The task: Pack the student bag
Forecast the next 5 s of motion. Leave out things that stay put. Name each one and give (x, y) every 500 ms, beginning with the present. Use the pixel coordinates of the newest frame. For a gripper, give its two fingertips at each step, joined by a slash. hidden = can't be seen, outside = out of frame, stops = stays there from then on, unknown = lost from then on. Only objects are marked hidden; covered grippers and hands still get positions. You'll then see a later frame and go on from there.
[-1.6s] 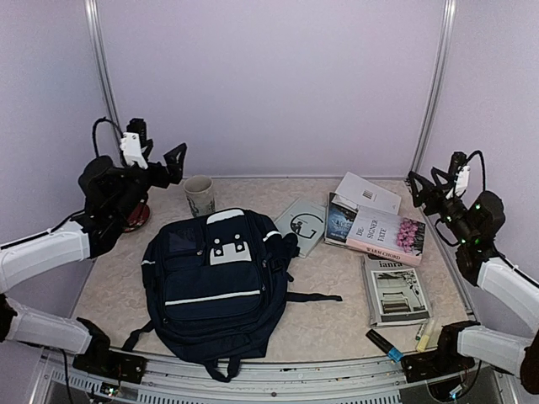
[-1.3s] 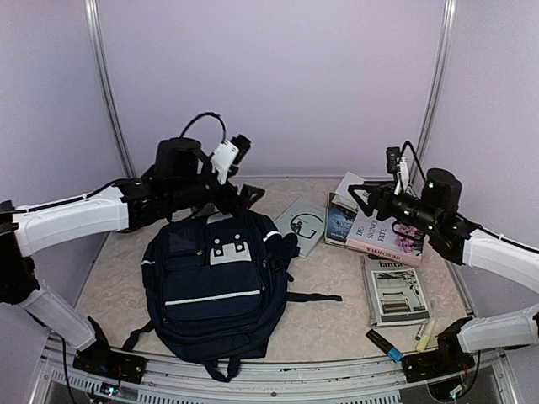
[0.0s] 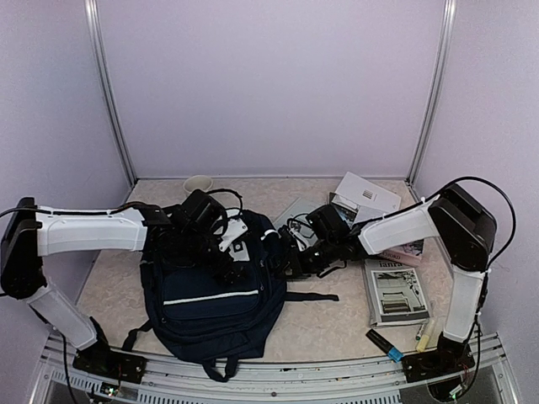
navy blue backpack: (214, 283) (231, 259) (257, 231) (253, 234) (248, 237) (243, 241) (239, 236) (236, 231) (244, 225) (270, 257) (276, 250)
robot's left gripper: (229, 254)/(246, 279) (208, 195)/(229, 228) (207, 154)/(228, 196) (234, 149)/(246, 197) (248, 189)/(248, 189) (212, 178)/(212, 178) (198, 171)/(198, 171) (198, 172)/(198, 173) (205, 229)/(206, 241) (223, 257)/(217, 311) (255, 264)/(257, 313)
robot's right gripper: (276, 276)/(276, 276) (278, 220)/(279, 219) (282, 188)/(282, 188) (275, 198)/(275, 197) (278, 206)/(278, 205) (319, 223)/(323, 181) (338, 249)/(346, 217) (325, 242)/(326, 241) (325, 179)/(326, 178) (319, 179)/(319, 177) (315, 163)/(315, 161)

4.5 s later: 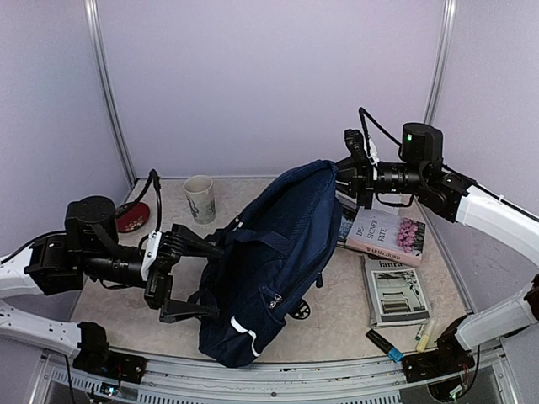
navy blue backpack: (271, 259) (276, 249) (280, 242) (277, 250) (273, 263) (273, 263) (272, 262) (268, 259) (264, 247) (268, 231) (252, 232)
robot's left gripper: (224, 255)/(218, 311) (256, 266)/(258, 317) (254, 268)/(267, 304) (257, 283)/(257, 284) (254, 278)/(255, 279) (255, 277)/(255, 277) (255, 275)/(255, 276) (248, 265)/(249, 266) (223, 246)/(223, 247) (227, 249)/(237, 289) (251, 177)/(287, 212)
robot's right gripper: (318, 178)/(318, 176) (314, 163)/(315, 161) (312, 159)/(313, 158) (331, 189)/(348, 175) (324, 207)/(330, 195) (280, 271)/(282, 261) (277, 271)/(277, 269) (291, 258)/(291, 258) (344, 202)/(344, 202) (302, 143)/(302, 143) (257, 141)/(257, 141)

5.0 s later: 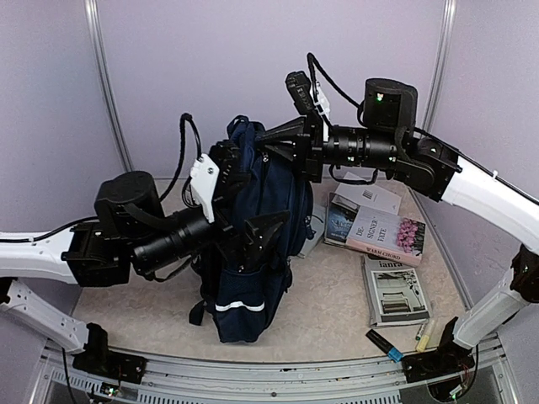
navy blue backpack: (253, 232) (242, 234) (236, 238) (239, 239) (246, 231) (259, 224) (250, 227) (243, 228) (238, 230) (204, 227) (218, 204)
robot's left gripper: (251, 177)/(287, 212) (228, 179)/(261, 203) (237, 169)/(251, 179) (243, 187)/(244, 189) (204, 185)/(205, 186) (193, 172)/(210, 205) (229, 140)/(251, 166) (219, 147)/(221, 150) (199, 152)/(200, 155) (177, 140)/(179, 143) (202, 120)/(206, 123)
robot's right gripper: (257, 141)/(257, 141) (256, 141)/(256, 141) (256, 145)/(256, 145) (299, 149)/(299, 149) (340, 129)/(340, 129) (298, 109)/(298, 109) (286, 111)/(286, 111) (300, 120)/(300, 120) (335, 176)/(335, 176) (338, 202)/(338, 202) (400, 187)/(424, 199)

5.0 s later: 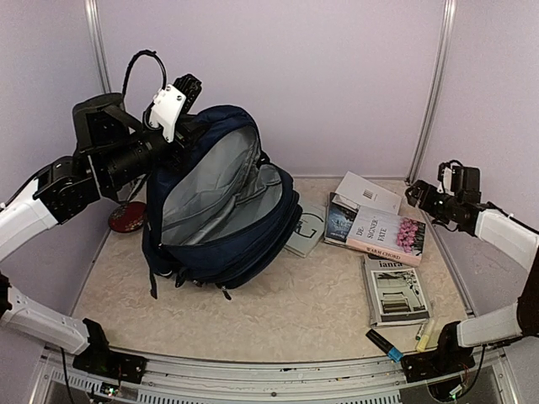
navy blue backpack: (219, 202) (231, 239) (232, 241) (232, 241) (232, 242) (233, 243) (233, 244) (233, 244) (234, 246) (238, 249) (244, 247)
pink Designer Fate book: (386, 236) (387, 236) (376, 236) (373, 230) (377, 223) (374, 227) (369, 232) (362, 235) (356, 237) (352, 234) (344, 230)
grey ianra magazine: (396, 290) (396, 290) (396, 290) (398, 286) (406, 279) (405, 279) stops
robot's left gripper: (204, 121)/(207, 124) (239, 164)/(242, 167) (244, 170)/(247, 173) (244, 171)/(247, 174) (245, 173)/(248, 176) (246, 175)/(249, 178) (246, 175)/(249, 178) (247, 177)/(250, 180) (247, 180)/(249, 184) (277, 190)/(279, 193) (300, 199)/(302, 201)
robot's right gripper: (405, 192)/(429, 205) (408, 235)/(423, 255) (399, 233)/(406, 251) (401, 228)/(403, 236) (406, 215)/(411, 222) (397, 222)/(404, 232) (396, 209)/(406, 220) (387, 223)/(398, 234) (390, 235)/(402, 249) (375, 235)/(385, 250) (371, 219)/(384, 237)

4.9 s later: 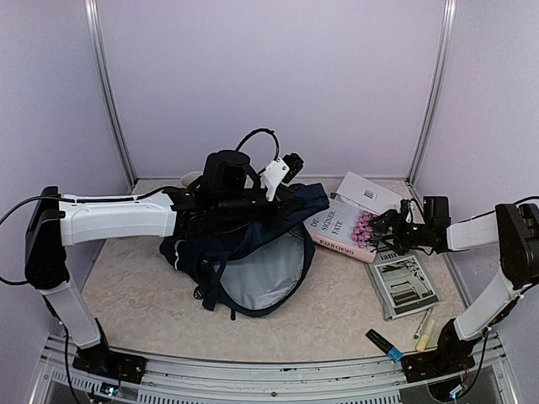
navy blue backpack: (244, 247) (244, 247) (246, 250) (246, 250) (243, 247) (239, 237) (237, 237) (239, 240) (241, 242) (241, 241) (247, 245)
pink Designer Fate book: (344, 230) (344, 230) (343, 230) (336, 221) (339, 211) (349, 205) (320, 247) (292, 261) (274, 255) (281, 268) (252, 247)
robot's left gripper: (300, 199)/(302, 201) (300, 199)/(302, 202) (303, 207)/(305, 209) (303, 207)/(305, 209) (300, 206)/(302, 209) (263, 168)/(265, 171) (264, 169)/(267, 171) (275, 186)/(277, 188) (270, 179)/(273, 181) (271, 169)/(274, 172) (276, 178)/(279, 181)
robot's right gripper: (369, 223)/(381, 239) (369, 211)/(383, 227) (361, 217)/(370, 233) (353, 208)/(360, 221) (349, 214)/(353, 220) (387, 186)/(391, 192) (351, 249)/(352, 255) (294, 238)/(299, 246) (294, 248)/(299, 257) (303, 264)/(309, 275) (254, 234)/(267, 250)

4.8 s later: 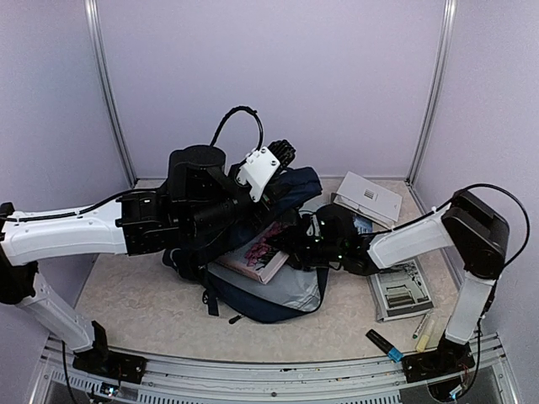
navy blue backpack: (248, 247) (250, 241) (309, 218) (299, 227) (288, 236) (278, 236) (278, 237) (278, 237) (272, 236) (245, 231) (242, 235)
pink Designer Fate book: (254, 247) (254, 246) (323, 226) (305, 240) (287, 254) (277, 256) (277, 257) (277, 257) (273, 258) (244, 252) (241, 254)
white book: (368, 199) (368, 199) (368, 199) (368, 199) (368, 199) (368, 199) (368, 199) (362, 199) (365, 207) (359, 245) (359, 252)
robot's left gripper: (286, 182)/(289, 185) (262, 169)/(265, 171) (273, 163)/(276, 165) (273, 155)/(276, 157) (266, 160)/(269, 163) (257, 162)/(260, 165) (260, 165)/(263, 167) (262, 166)/(265, 168) (242, 161)/(245, 163) (218, 157)/(221, 159) (236, 166)/(239, 168)
robot's right gripper: (268, 243)/(274, 253) (266, 241)/(291, 252) (370, 200)/(386, 218) (332, 219)/(345, 229) (373, 182)/(383, 193) (396, 197)/(411, 213) (387, 209)/(392, 219) (389, 212)/(389, 212) (399, 206)/(399, 206) (397, 249)/(398, 250) (387, 247)/(405, 265)

